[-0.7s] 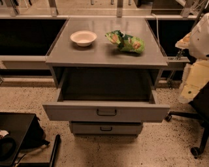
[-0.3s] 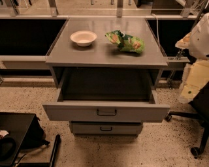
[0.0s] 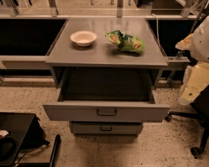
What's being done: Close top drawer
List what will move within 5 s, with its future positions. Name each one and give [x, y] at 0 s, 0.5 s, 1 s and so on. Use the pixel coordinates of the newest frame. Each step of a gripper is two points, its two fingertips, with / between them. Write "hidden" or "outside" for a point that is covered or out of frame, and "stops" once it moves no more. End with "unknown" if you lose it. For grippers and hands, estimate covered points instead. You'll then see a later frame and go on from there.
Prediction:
gray top drawer: [106, 94] [106, 94] [106, 94] [106, 94] [106, 94] [106, 93] [106, 93] [106, 91] [106, 86] [106, 86] [107, 84]
white robot gripper with yellow fingers: [176, 47]/[182, 103] [169, 76]/[176, 128] [156, 109]/[164, 158] [147, 120]/[156, 165] [144, 123]/[152, 165] [143, 121]/[149, 162] [142, 120]/[146, 156] [140, 116]/[144, 149] [140, 106]/[142, 140] [140, 105]/[142, 138] [139, 102]/[141, 132]

